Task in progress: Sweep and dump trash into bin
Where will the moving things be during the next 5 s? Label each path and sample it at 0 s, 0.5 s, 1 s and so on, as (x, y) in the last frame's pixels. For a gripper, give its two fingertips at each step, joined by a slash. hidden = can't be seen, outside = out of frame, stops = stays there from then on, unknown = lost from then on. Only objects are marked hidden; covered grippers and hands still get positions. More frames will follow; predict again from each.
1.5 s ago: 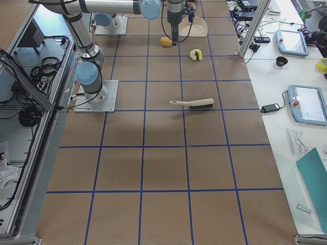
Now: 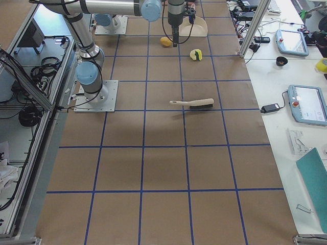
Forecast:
robot's left gripper: outside outside outside/(183, 0) outside/(190, 0) outside outside/(200, 1) (195, 2)/(206, 3) (194, 3)/(204, 5) (192, 7)/(201, 8) (190, 9)/(199, 10) (188, 12)/(196, 13)
robot's right gripper: (174, 36)/(175, 47) (177, 45)/(179, 56) (179, 54)/(181, 66) (179, 56)/(182, 68) (183, 62)/(186, 74) (186, 79)/(190, 91) (182, 93)/(187, 104) (179, 98)/(183, 110) (177, 101)/(181, 112) (175, 103)/(177, 111) (175, 103)/(177, 110)

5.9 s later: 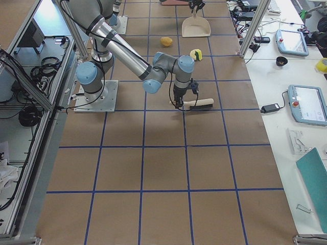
cream hand brush with dark bristles: (195, 104) (195, 103) (195, 99) (196, 90) (196, 80) (197, 70) (199, 63) (200, 59) (196, 55) (193, 51) (190, 49)
beige dustpan: (196, 26) (199, 24) (202, 24) (201, 30) (200, 36) (199, 40) stops
yellow-green sponge: (196, 55) (196, 55) (196, 55) (196, 55) (196, 55) (196, 55) (196, 54) (195, 54) (195, 51) (195, 48) (195, 44)
robot's left gripper: (192, 14)/(196, 14) (195, 11)/(199, 11) (197, 11)/(200, 11) (198, 18)/(201, 18) (197, 23)/(201, 24) (194, 25)/(197, 26) (193, 26)/(197, 27) stops
robot's right gripper: (176, 103)/(177, 109) (176, 104)/(177, 108) (177, 103)/(177, 106) (180, 92)/(181, 95) (178, 78)/(178, 81) (179, 67)/(179, 70) (182, 57)/(181, 60) (183, 55)/(182, 57) (177, 56)/(177, 59) (175, 50)/(175, 53) (174, 42)/(174, 45)

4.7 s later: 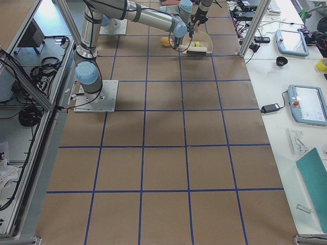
cream hand brush with dark bristles: (192, 50) (188, 48) (185, 47) (181, 46) (169, 47) (161, 49) (158, 50) (158, 50) (158, 48) (159, 44) (160, 39)
beige dustpan: (198, 42) (198, 40) (198, 38) (197, 33) (193, 19) (183, 16) (176, 20) (172, 24) (170, 28) (170, 32) (170, 33)
yellow-green sponge: (195, 46) (195, 42) (195, 39) (195, 33) (192, 19) (181, 16) (175, 20) (170, 24) (168, 28) (168, 31) (169, 32)
robot's left gripper: (194, 27)/(197, 27) (194, 30)/(198, 31) (195, 29)/(199, 30) (196, 22)/(200, 22) (193, 6)/(197, 7) (182, 2)/(186, 3) (172, 9)/(175, 10) (167, 11)/(170, 11) (166, 15)/(170, 15) (166, 18)/(170, 18) (166, 19)/(170, 19)
robot's right gripper: (175, 46)/(175, 49) (174, 43)/(173, 45) (171, 43)/(171, 45) (164, 43)/(163, 45) (152, 43)/(152, 45) (142, 44)/(142, 46) (139, 47)/(138, 49) (140, 46)/(139, 49) (141, 45)/(140, 48) (142, 41)/(142, 43) (144, 35)/(144, 37)

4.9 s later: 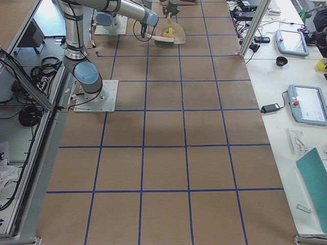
cream hand brush with dark bristles: (159, 40) (160, 38) (161, 38) (166, 42) (175, 49) (185, 56) (191, 67) (197, 79) (201, 89) (201, 99) (198, 101)
beige dustpan: (171, 33) (170, 35) (170, 35) (173, 32) (178, 26) (184, 20) hidden hidden hidden hidden hidden
yellow-green sponge: (169, 32) (170, 33) (171, 33) (173, 30) (178, 24) (183, 18) hidden hidden hidden hidden hidden
orange bread-like lump: (168, 37) (168, 35) (169, 35) (172, 33) (177, 28) (182, 23) hidden hidden hidden hidden hidden
robot's left gripper: (166, 19)/(170, 19) (168, 20)/(172, 21) (171, 21)/(175, 22) (173, 21)/(177, 22) (179, 16)/(182, 17) (182, 9)/(186, 9) outside outside outside outside outside
robot's right gripper: (144, 36)/(143, 38) (145, 35)/(144, 37) (145, 37)/(145, 39) (145, 37)/(145, 39) (155, 43)/(155, 45) (166, 53)/(166, 55) (173, 68)/(173, 71) (179, 76)/(179, 79) (182, 88)/(182, 92) (181, 98)/(181, 101) (176, 99)/(176, 102)

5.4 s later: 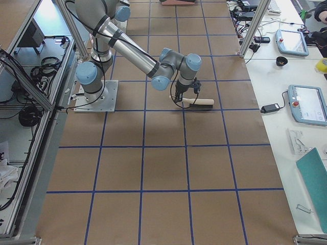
robot's right gripper: (175, 99)/(175, 103) (176, 100)/(176, 103) (176, 100)/(176, 103) (176, 99)/(176, 103) (176, 99)/(176, 103) (177, 97)/(177, 105) (179, 94)/(179, 105) (180, 90)/(181, 102) (179, 81)/(180, 93) (182, 63)/(183, 75) (181, 49)/(183, 59)

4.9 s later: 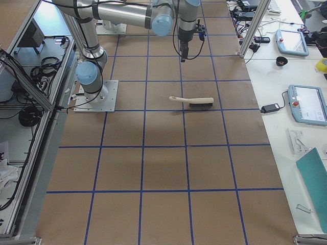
beige dustpan: hidden (196, 2) (201, 9) (202, 16) (200, 23) (197, 26) (194, 28) stops
robot's left gripper: outside outside outside (200, 2)/(203, 3) (198, 9)/(202, 10) (194, 14)/(197, 14) (191, 14)/(195, 14) (193, 15)/(196, 15) (192, 14)/(195, 15) (190, 15)/(194, 16) (190, 13)/(198, 14)
robot's right gripper: (182, 51)/(183, 62) (179, 43)/(181, 53) (176, 37)/(177, 47) (174, 35)/(176, 45) (176, 36)/(177, 47) (175, 36)/(176, 47) stops

